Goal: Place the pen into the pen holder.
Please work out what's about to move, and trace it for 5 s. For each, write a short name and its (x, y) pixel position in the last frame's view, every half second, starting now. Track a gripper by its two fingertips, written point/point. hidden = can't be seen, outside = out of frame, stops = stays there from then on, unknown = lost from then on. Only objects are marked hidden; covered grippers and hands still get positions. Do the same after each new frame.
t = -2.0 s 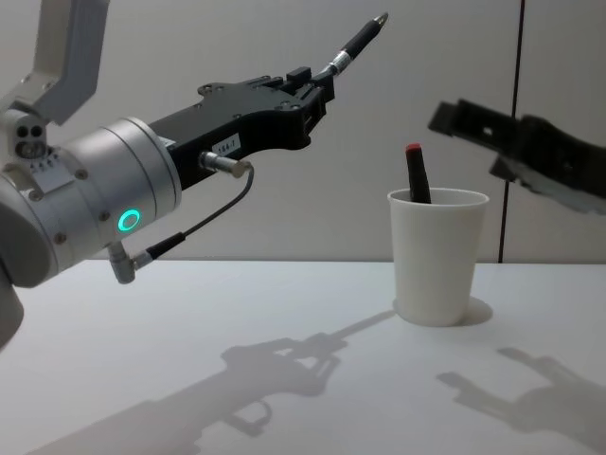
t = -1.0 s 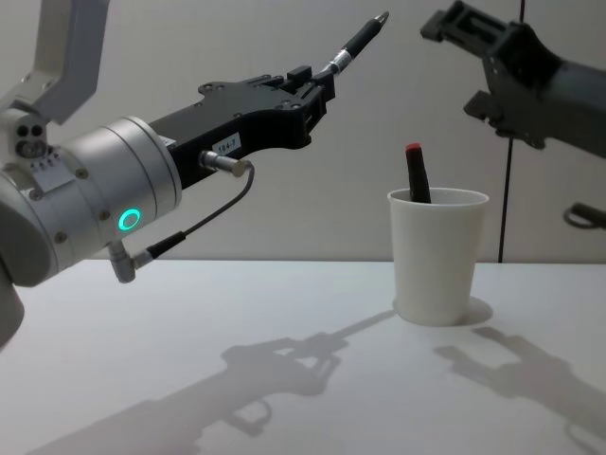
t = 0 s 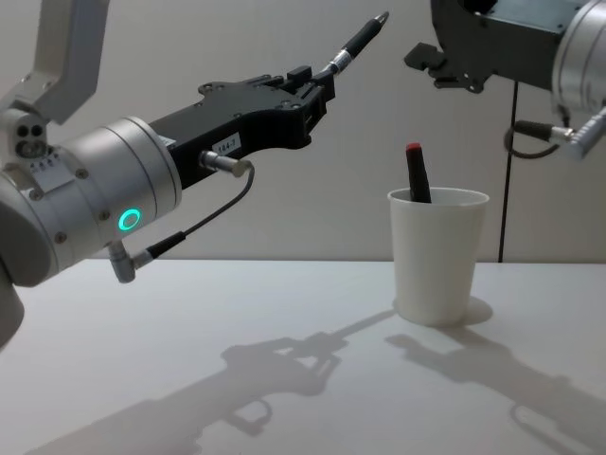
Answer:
black and silver pen: (328, 73) (328, 73) (328, 73) (328, 73) (328, 73) (329, 74) (331, 81) (332, 91) (332, 91) (338, 83) (402, 43)
left gripper: (306, 73)/(329, 82) (306, 73)/(329, 82) (306, 73)/(329, 82) (306, 73)/(329, 82) (306, 73)/(329, 82) (306, 74)/(329, 82) (307, 74)/(329, 82) (307, 74)/(328, 82) (301, 72)/(338, 84) (285, 70)/(357, 86) (280, 70)/(360, 87)
right gripper: (373, 0)/(411, 58) (340, 0)/(380, 72) (329, 0)/(370, 82) (324, 10)/(363, 87) (318, 20)/(356, 92) (324, 38)/(345, 78) (330, 48)/(342, 69) (333, 52)/(344, 69) (333, 52)/(344, 69) (339, 45)/(349, 63) (405, 13)/(416, 23)

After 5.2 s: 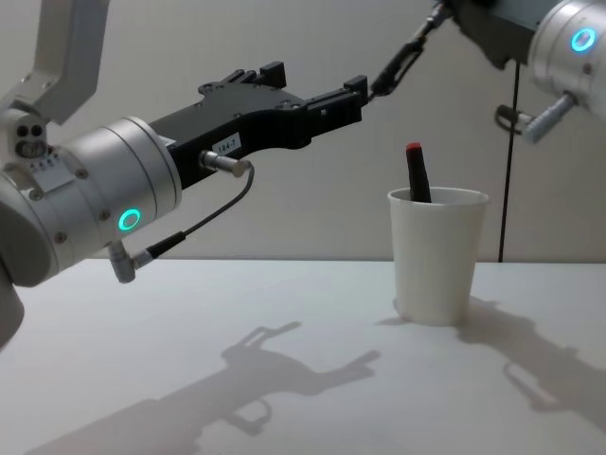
black and silver pen: (428, 27) (469, 34) (484, 48) (443, 68) (433, 74) (440, 82) (448, 104) (451, 188) (450, 237) stops
right gripper: (432, 0)/(442, 7) (469, 0)/(485, 6) (475, 9)/(494, 18) (430, 21)/(453, 28) (417, 27)/(442, 32) (424, 41)/(448, 45) (431, 67)/(455, 69) (420, 85)/(465, 83) (403, 91)/(484, 84) (464, 46)/(551, 41) (505, 30)/(595, 25)

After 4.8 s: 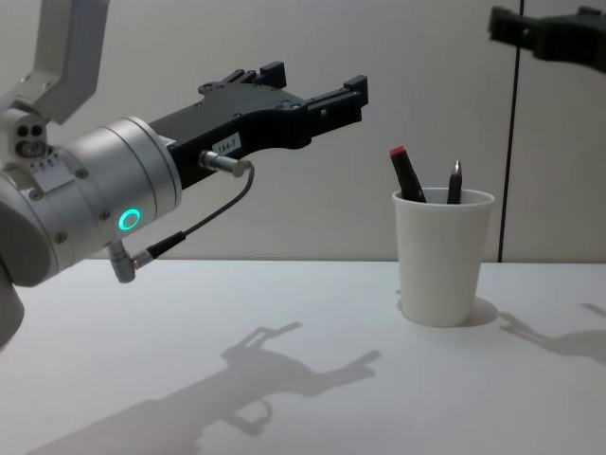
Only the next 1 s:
left gripper: (278, 70)/(362, 87) (272, 81)/(355, 99) (235, 134)/(318, 158)
right gripper: (496, 22)/(586, 18) (515, 40)/(604, 34) (518, 143)/(604, 135)

